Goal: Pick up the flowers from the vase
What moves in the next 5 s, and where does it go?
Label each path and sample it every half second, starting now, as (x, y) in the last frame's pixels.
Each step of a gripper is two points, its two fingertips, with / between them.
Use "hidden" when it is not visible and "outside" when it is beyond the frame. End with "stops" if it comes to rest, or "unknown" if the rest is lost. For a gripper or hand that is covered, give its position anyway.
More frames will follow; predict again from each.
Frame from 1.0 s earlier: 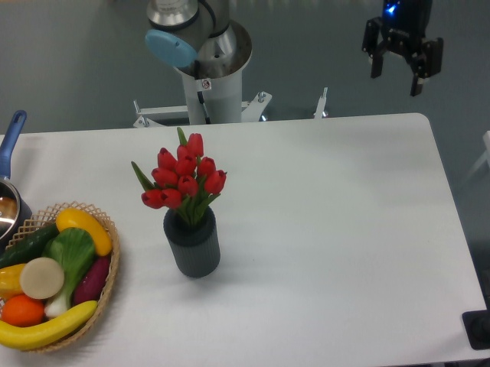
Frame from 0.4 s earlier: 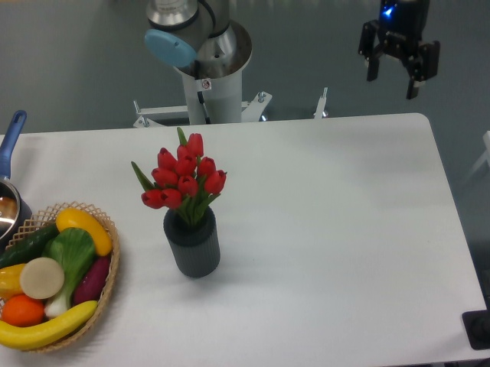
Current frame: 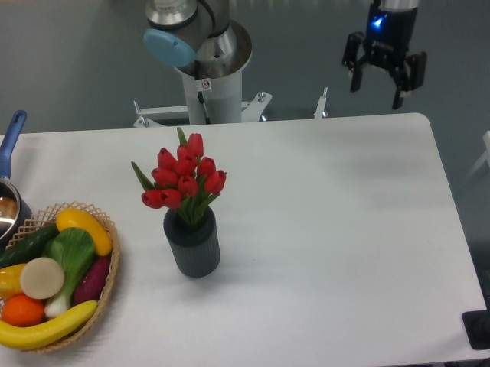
gripper: (396, 106)/(357, 90) (359, 143)/(319, 126) (312, 178)/(275, 157) (271, 195)/(239, 170) (239, 197)/(210, 170) (214, 209)/(189, 179) (205, 215)/(181, 184) (196, 223)/(172, 191) (186, 221)/(173, 202) (184, 218)/(173, 203) (186, 208)/(173, 192)

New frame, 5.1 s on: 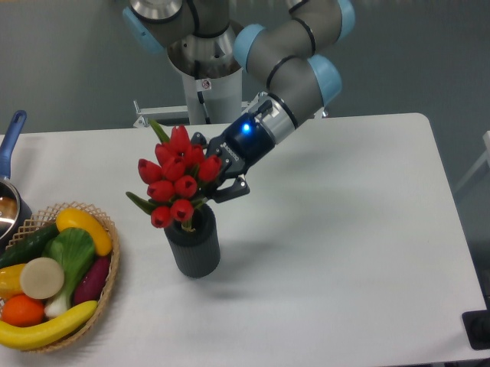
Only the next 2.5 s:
red tulip bouquet: (177, 182) (176, 156) (182, 135) (194, 118) (230, 101) (322, 106)
gripper: (186, 206)/(173, 190) (183, 186)/(168, 170) (191, 163)/(173, 146) (203, 149)/(183, 133) (232, 133)/(210, 118) (331, 126)/(305, 115)

